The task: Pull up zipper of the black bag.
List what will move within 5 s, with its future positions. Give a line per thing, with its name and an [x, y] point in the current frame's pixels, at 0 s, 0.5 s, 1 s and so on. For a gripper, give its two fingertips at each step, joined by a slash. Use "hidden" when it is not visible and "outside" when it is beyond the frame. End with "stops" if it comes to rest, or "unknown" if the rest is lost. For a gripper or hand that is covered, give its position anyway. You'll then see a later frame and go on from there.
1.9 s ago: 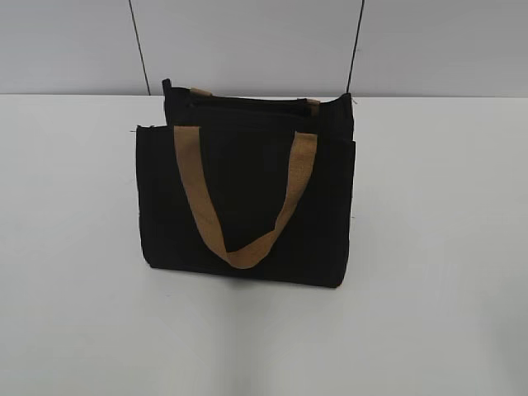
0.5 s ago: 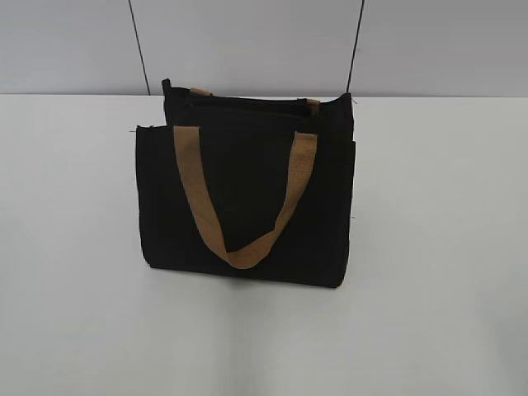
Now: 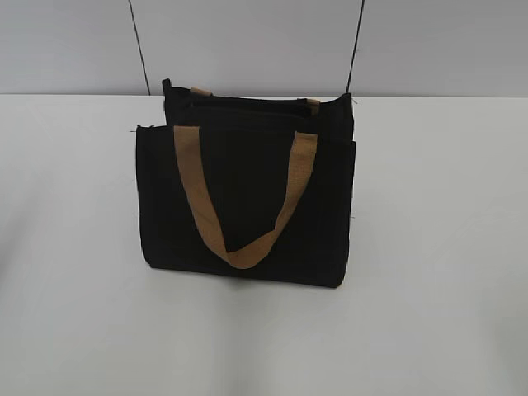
silver zipper pull: hidden hidden hidden hidden hidden hidden hidden hidden hidden [154, 128] [141, 107]
robot's left gripper: outside [64, 127]/[89, 138] [129, 177]/[140, 195] [164, 179]/[170, 194] [184, 191]/[184, 191] [151, 165]/[151, 165] [159, 180]/[170, 197] [186, 178]/[192, 187] [187, 181]/[188, 182] [168, 183]/[168, 183] [149, 147]/[150, 147]

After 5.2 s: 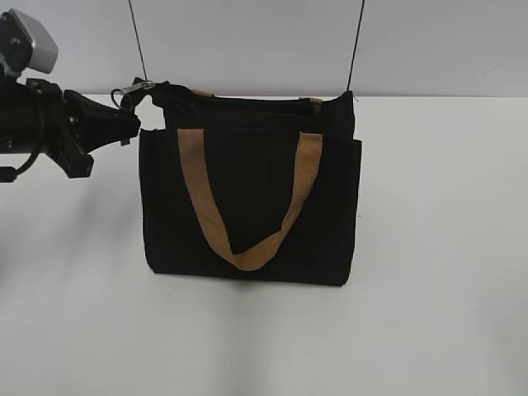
silver zipper pull: [132, 92] [153, 92] [174, 92] [175, 93] [175, 93] [175, 94] [174, 97] hidden [170, 91] stops
robot's left gripper: [136, 124]/[136, 125] [143, 111]/[143, 112] [140, 111]/[140, 111] [140, 111]/[140, 112] [142, 111]/[142, 112] [142, 111]/[143, 112] [142, 111]/[143, 112] [142, 111]/[143, 112] [128, 109]/[128, 110] [131, 109]/[132, 109] [134, 109]/[134, 109]
robot's right gripper: outside outside outside [521, 147]/outside [332, 114]/[383, 101] [203, 107]/[236, 98] [172, 109]/[201, 100] [178, 104]/[178, 104] [180, 110]/[180, 110] [178, 113]/[180, 112] [175, 121]/[189, 113]

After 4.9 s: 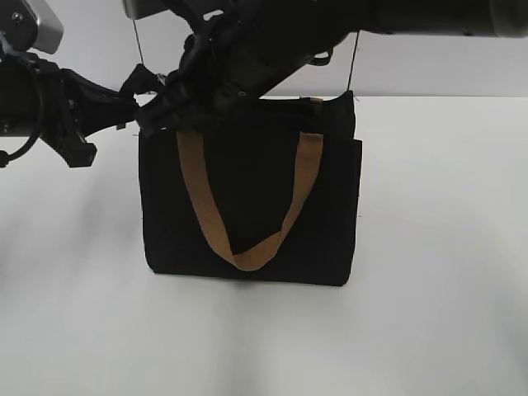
silver zipper pull: [171, 90] [172, 90] [175, 91] [182, 92] [166, 97] [173, 99] [246, 104] [305, 117] [330, 122] [326, 120] [315, 119]
robot's left gripper: [133, 109]/[134, 109] [134, 109]/[135, 109] [133, 105]/[133, 106] [122, 103]/[122, 103] [101, 88]/[101, 88] [97, 89]/[97, 90] [100, 91]/[100, 91] [99, 94]/[100, 94] [101, 98]/[101, 98] [100, 101]/[101, 101] [72, 98]/[104, 115]
robot's right gripper: [175, 119]/[188, 112] [181, 118]/[183, 116] [185, 107]/[185, 107] [213, 110]/[213, 110] [185, 88]/[185, 88] [204, 116]/[204, 116] [273, 114]/[273, 114] [343, 137]/[343, 137] [374, 136]/[374, 136] [375, 135]/[375, 135] [352, 137]/[387, 96]

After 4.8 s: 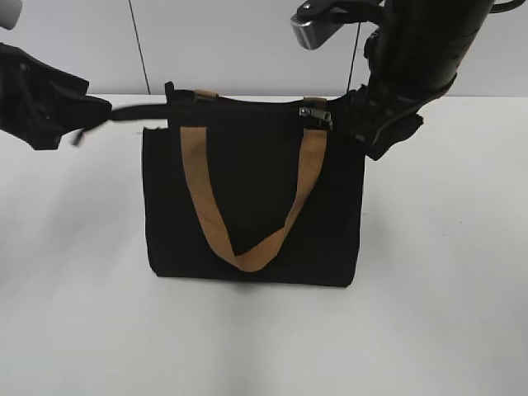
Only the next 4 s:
robot's left gripper: [85, 90]/[106, 111] [89, 92]/[122, 102] [144, 85]/[188, 104] [54, 227]/[93, 264] outside outside outside outside outside
robot's right gripper: [367, 155]/[389, 126] [371, 88]/[412, 46] [524, 159]/outside outside outside stops

